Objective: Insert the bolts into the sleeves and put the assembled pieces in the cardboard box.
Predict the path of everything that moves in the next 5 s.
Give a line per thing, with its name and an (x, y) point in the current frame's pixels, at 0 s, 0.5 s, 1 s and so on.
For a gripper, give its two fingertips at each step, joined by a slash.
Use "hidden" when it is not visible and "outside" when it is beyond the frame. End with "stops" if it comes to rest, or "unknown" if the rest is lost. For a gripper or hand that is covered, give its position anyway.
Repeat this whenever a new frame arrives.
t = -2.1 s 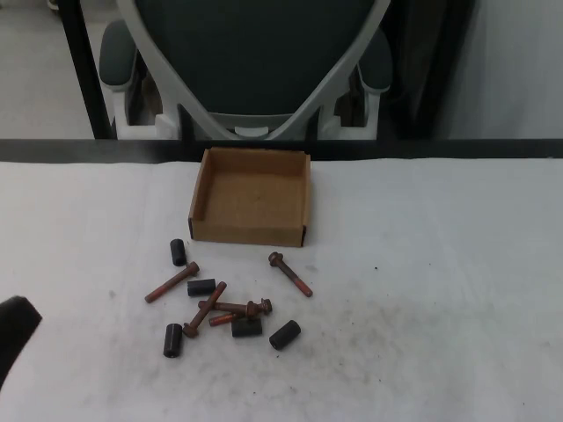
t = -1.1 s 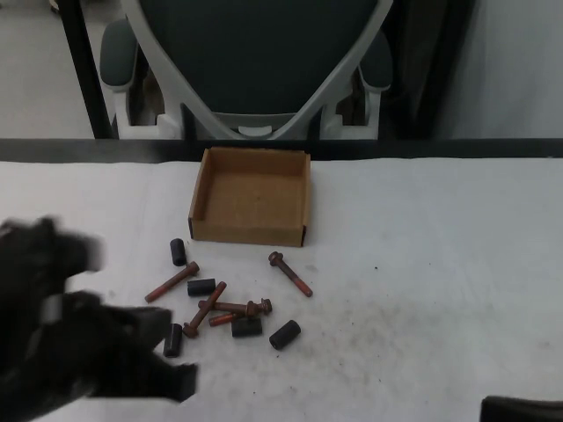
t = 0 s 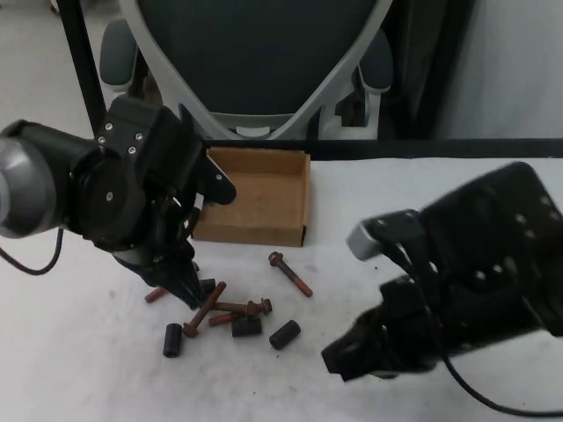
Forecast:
rusty bolt: (172, 282) (175, 285) (177, 288) (179, 291) (179, 291) (182, 291) (186, 292) (194, 268) (207, 271) (165, 320) (168, 322)
black sleeve: (201, 288) (201, 288) (202, 289) (202, 291) (202, 291) hidden hidden (220, 288) stops
robot's left gripper: (150, 236)/(172, 263) (152, 243)/(172, 271) (154, 264)/(173, 289) (165, 247)/(184, 271) (175, 263)/(195, 285) (174, 274)/(194, 295) (187, 294)/(192, 299) (193, 269)/(200, 273) (207, 274)/(214, 277) (163, 324)/(171, 328) (168, 324)/(176, 329)
robot's right gripper: (337, 370)/(337, 370) (324, 340)/(325, 339) (328, 339)/(328, 339) (331, 337)/(331, 337) (331, 337)/(331, 337) (336, 344)/(336, 344) (348, 337)/(348, 337) (348, 349)/(360, 341) (305, 351)/(334, 336) (267, 346)/(299, 340) (272, 304)/(305, 310)

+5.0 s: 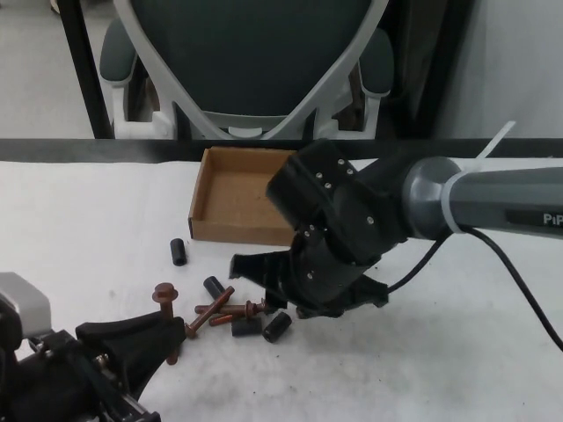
rusty bolt: (168, 322) (166, 319) (171, 310) (179, 319) (185, 325) (187, 329) stops
black sleeve: (277, 327) (271, 331) (270, 333) (293, 338) (329, 345) hidden hidden hidden hidden hidden hidden
robot's left gripper: (168, 324)/(176, 329) (167, 322)/(175, 327) (175, 314)/(183, 322) (181, 321)/(188, 329) (186, 327)/(193, 336) (189, 330)/(195, 340) stops
robot's right gripper: (272, 304)/(305, 310) (275, 312)/(307, 323) (260, 319)/(291, 332) (266, 327)/(284, 331) (310, 331)/(329, 327) (325, 354)/(346, 347) (319, 416)/(338, 399) (283, 420)/(298, 402) (239, 392)/(256, 379) (248, 419)/(270, 405) outside/(287, 417)

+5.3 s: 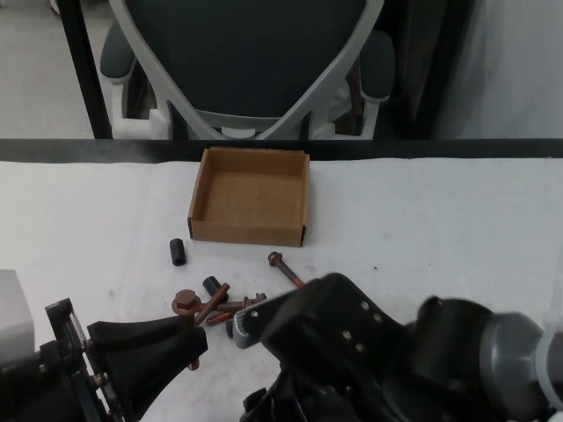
rusty bolt: (190, 327) (190, 326) (190, 325) (190, 324) (191, 325) (197, 326) (229, 354) (256, 378) (257, 369) (251, 352) (247, 347)
robot's left gripper: (192, 330)/(198, 339) (192, 329)/(198, 339) (192, 329)/(198, 338) (192, 328)/(198, 337) (192, 328)/(198, 337) (191, 327)/(197, 336) (243, 365)/(248, 379) (268, 391)/(273, 408) (262, 372)/(268, 388) (255, 353)/(262, 369) (253, 349)/(259, 365)
robot's right gripper: outside/(288, 405) outside/(306, 406) outside outside (305, 419)/(321, 402) outside/(341, 412) outside outside outside (299, 417)/(316, 393) outside/(309, 397)

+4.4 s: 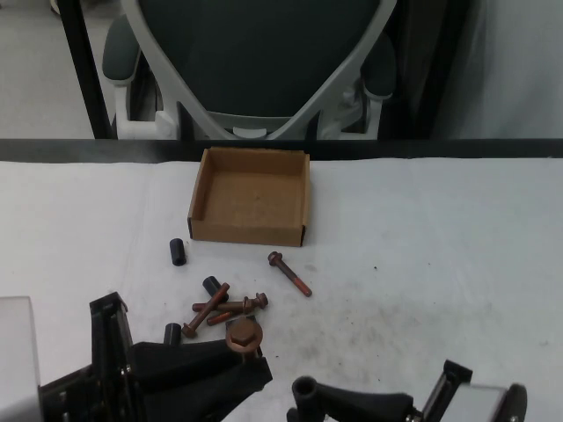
rusty bolt: (252, 353) (248, 348) (247, 349) (251, 357) (256, 365) (259, 373) (261, 378) hidden (199, 419) stops
black sleeve: (308, 399) (303, 401) (292, 411) hidden hidden hidden hidden hidden hidden hidden hidden
robot's left gripper: (255, 353)/(262, 369) (254, 350)/(260, 365) (255, 353)/(260, 369) (258, 360)/(263, 375) (261, 367)/(266, 383) (263, 373)/(268, 389) (266, 382)/(271, 398) (263, 372)/(277, 418) (256, 354)/(276, 413) (252, 352)/(275, 407) (245, 375)/(267, 417)
robot's right gripper: outside/(314, 401) (293, 420)/(310, 396) outside/(297, 409) outside outside outside outside outside outside outside outside

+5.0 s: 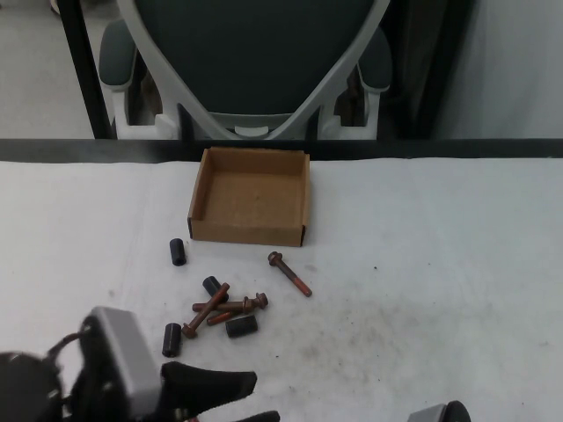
robot's left gripper: (245, 375)/(267, 417) (226, 377)/(248, 413) (199, 358)/(219, 397) (168, 393)/outside (174, 402)/outside (182, 400)/outside (190, 409)/outside (211, 414)/outside outside outside outside

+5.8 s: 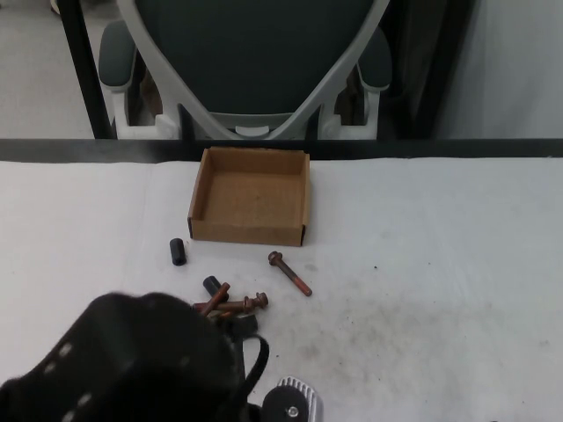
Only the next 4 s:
rusty bolt: hidden hidden (283, 399) (245, 324) (245, 326) (250, 338) (245, 326) stops
black sleeve: hidden hidden hidden (337, 420) (317, 413) (279, 401) (273, 388) (269, 378) (263, 373)
robot's left gripper: outside outside (278, 383)/(289, 398) (242, 302)/(252, 313) (243, 314)/(251, 324) (248, 322)/(255, 332) (242, 310)/(249, 320) stops
robot's right gripper: outside outside outside outside outside/(325, 413) outside/(288, 398) (266, 411)/(282, 386) (260, 396)/(276, 371) (249, 394)/(265, 368)

